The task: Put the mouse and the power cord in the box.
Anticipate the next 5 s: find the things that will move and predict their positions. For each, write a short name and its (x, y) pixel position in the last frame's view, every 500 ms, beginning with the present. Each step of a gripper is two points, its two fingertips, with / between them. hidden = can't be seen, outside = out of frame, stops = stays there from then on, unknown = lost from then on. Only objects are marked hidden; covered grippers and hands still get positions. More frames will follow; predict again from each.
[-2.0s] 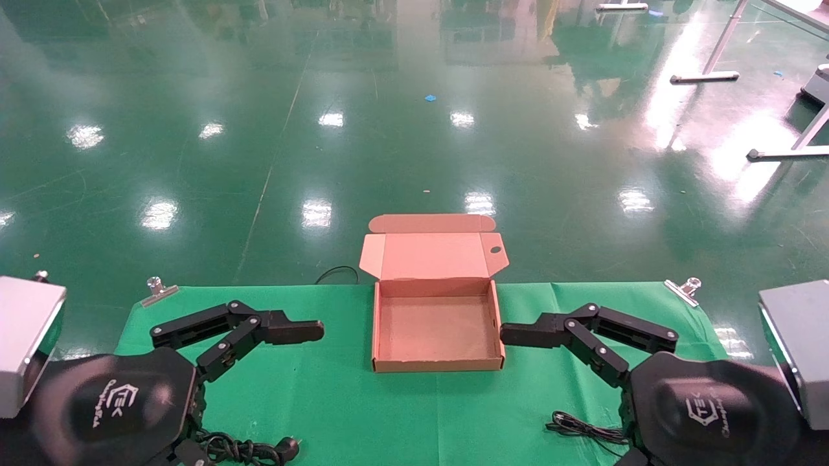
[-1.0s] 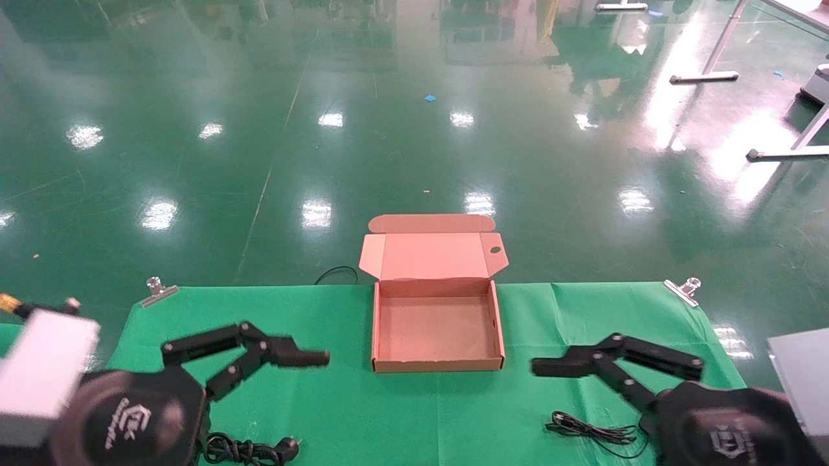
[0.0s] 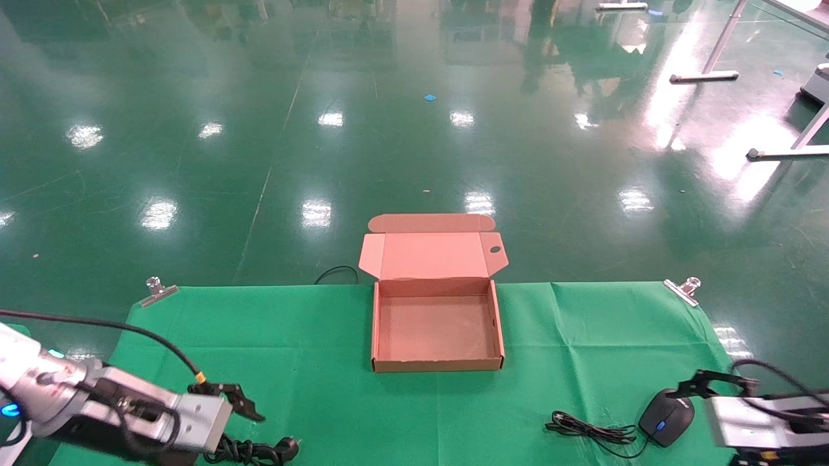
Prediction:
black wired mouse: (665, 418) (665, 418) (665, 418) (665, 418) (665, 418) (664, 418) (662, 416) (659, 414) (621, 387) (558, 345) (496, 302)
bundled black power cord: (240, 450) (240, 450) (240, 450) (240, 450) (240, 450) (240, 450) (240, 450) (240, 448) (255, 388) (280, 289) (305, 190)
robot's left gripper: outside/(265, 409) (221, 460)/(243, 403) (203, 461)/(229, 407) outside/(232, 415) outside/(230, 418) outside/(231, 418) (213, 465)/(230, 425) (219, 456)/(228, 435) (235, 429)/(239, 416) (300, 300)/(300, 291) (323, 183)/(320, 175)
robot's right gripper: outside/(663, 417) outside/(640, 431) outside/(619, 426) outside/(609, 420) outside/(605, 418) outside/(607, 420) (626, 464)/(608, 428) (618, 452)/(611, 438) (617, 418)/(615, 413) (592, 302)/(591, 298) (470, 282)/(469, 278)

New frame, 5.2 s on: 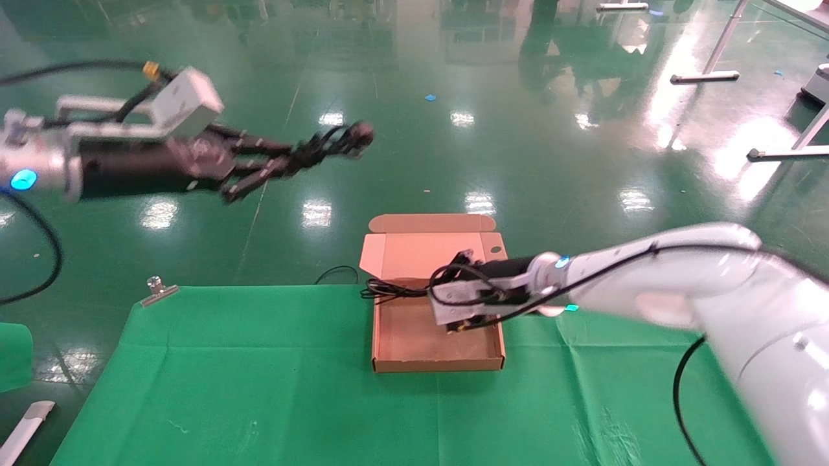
black wired mouse: (471, 285) (463, 294) (454, 303) stops
bundled black power cord: (315, 150) (313, 172) (312, 194) (339, 229) (385, 271) (431, 314) (438, 334) (435, 344) stops
robot's left gripper: (298, 183)/(295, 174) (267, 209)/(263, 202) (272, 214)/(269, 206) (346, 227)/(344, 219) (431, 291)/(430, 283) (435, 326)/(434, 318) (431, 328)/(429, 318) (442, 348)/(435, 325) (438, 359)/(421, 316) (403, 368)/(385, 305) (338, 421)/(332, 324)
robot's right gripper: (445, 292)/(444, 289) (435, 309)/(435, 306) (445, 316)/(445, 311) (483, 288)/(485, 273) (585, 294)/(585, 255) (601, 301)/(601, 251) (601, 302)/(601, 251) (560, 311)/(567, 258) (519, 323)/(533, 266) (500, 351)/(515, 282) (502, 433)/(509, 333)

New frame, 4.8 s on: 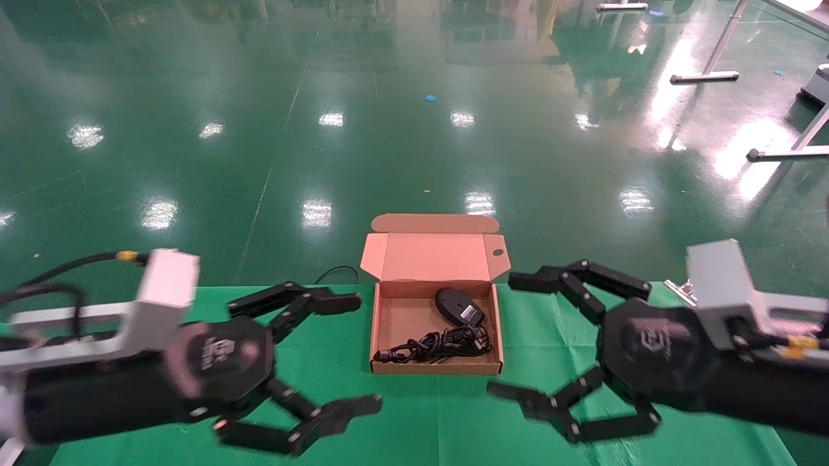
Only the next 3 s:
robot's left gripper: (368, 390)/(355, 311) outside/(307, 348) outside/(306, 349) outside/(309, 347) stops
robot's right gripper: (499, 390)/(511, 306) outside/(509, 375) outside/(509, 377) outside/(509, 372) stops

